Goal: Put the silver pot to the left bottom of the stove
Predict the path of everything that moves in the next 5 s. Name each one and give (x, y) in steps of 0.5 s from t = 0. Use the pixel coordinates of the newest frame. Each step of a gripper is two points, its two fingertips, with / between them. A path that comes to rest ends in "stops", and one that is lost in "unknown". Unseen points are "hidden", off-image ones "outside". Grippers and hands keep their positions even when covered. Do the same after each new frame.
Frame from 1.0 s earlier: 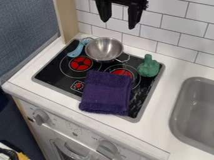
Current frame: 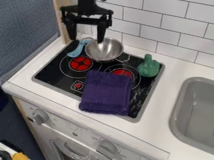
silver pot: (104, 50) (104, 50) (104, 50) (109, 52) (112, 48) (93, 31) (71, 46) (63, 64) (62, 67) (60, 67) (56, 68)
black robot gripper: (73, 40)/(100, 43) (79, 51)/(104, 53) (83, 60)/(105, 60) (87, 59)/(99, 59) (93, 47)/(99, 46) (72, 29)/(78, 29) (48, 45)/(54, 44) (40, 62)/(46, 63) (39, 66)/(49, 66) (37, 56)/(57, 56) (36, 41)/(60, 45)

